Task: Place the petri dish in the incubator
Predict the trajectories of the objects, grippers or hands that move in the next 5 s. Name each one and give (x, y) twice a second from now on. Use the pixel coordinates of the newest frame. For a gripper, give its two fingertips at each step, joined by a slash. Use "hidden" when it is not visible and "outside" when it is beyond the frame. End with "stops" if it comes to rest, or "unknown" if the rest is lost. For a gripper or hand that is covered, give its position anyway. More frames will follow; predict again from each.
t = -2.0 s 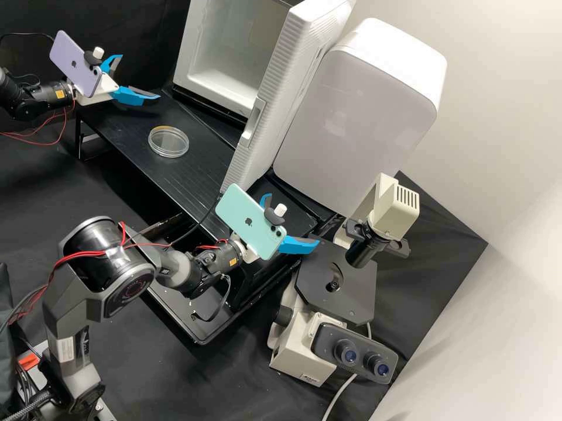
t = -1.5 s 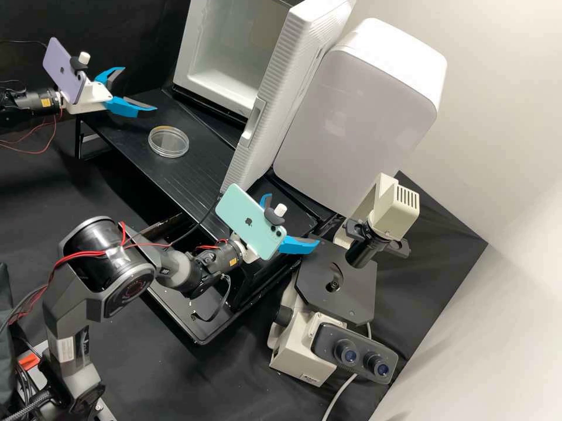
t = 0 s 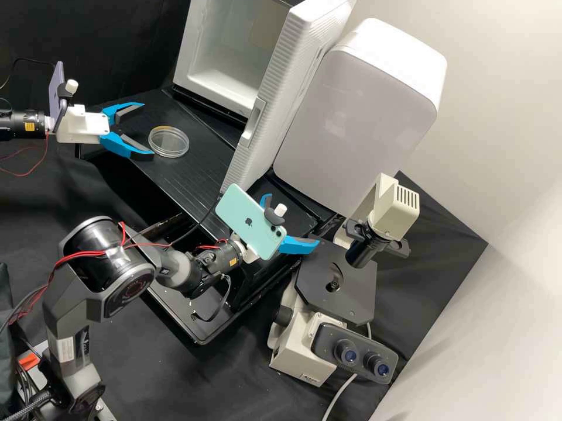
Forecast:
left gripper: (145, 104)/(155, 153) (148, 121)/(157, 168) (150, 123)/(160, 168) (153, 125)/(163, 168) (157, 122)/(170, 166) (161, 119)/(176, 163) (164, 116)/(182, 161) stops

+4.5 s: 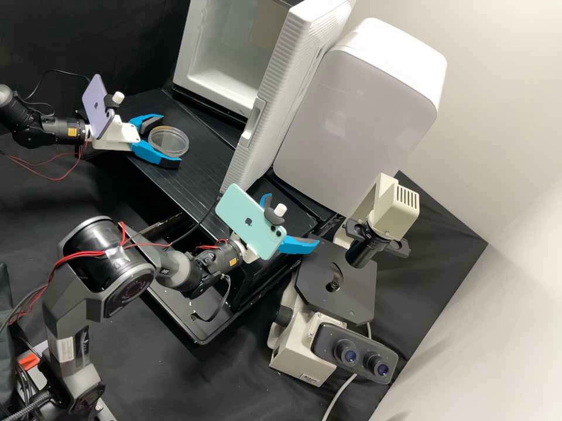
clear petri dish: (169, 141) (169, 141) (169, 141) (169, 141) (169, 141) (170, 141) (170, 132) (169, 116) (180, 102) (196, 89) (212, 84)
left gripper: (164, 116)/(182, 160) (164, 116)/(182, 160) (164, 116)/(182, 160) (165, 117)/(182, 159) (168, 119)/(183, 157) (170, 121)/(184, 155) (169, 112)/(184, 146) (167, 96)/(184, 129) (178, 81)/(195, 115) (193, 68)/(211, 102) (208, 65)/(230, 96)

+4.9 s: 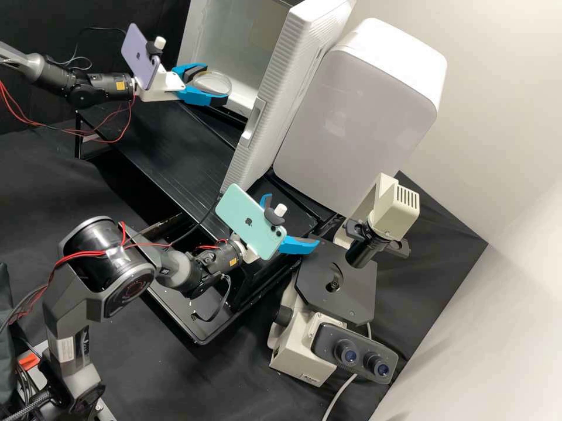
clear petri dish: (211, 85) (220, 81) (225, 81) (230, 82) (236, 82) (241, 82) stops
left gripper: (207, 66)/(228, 97) (213, 62)/(240, 89) (216, 62)/(245, 87) (221, 65)/(250, 89) (227, 64)/(255, 88) (232, 64)/(260, 88) (232, 64)/(261, 88) (229, 63)/(261, 91) (223, 61)/(259, 94) (215, 65)/(253, 100) (205, 71)/(244, 108)

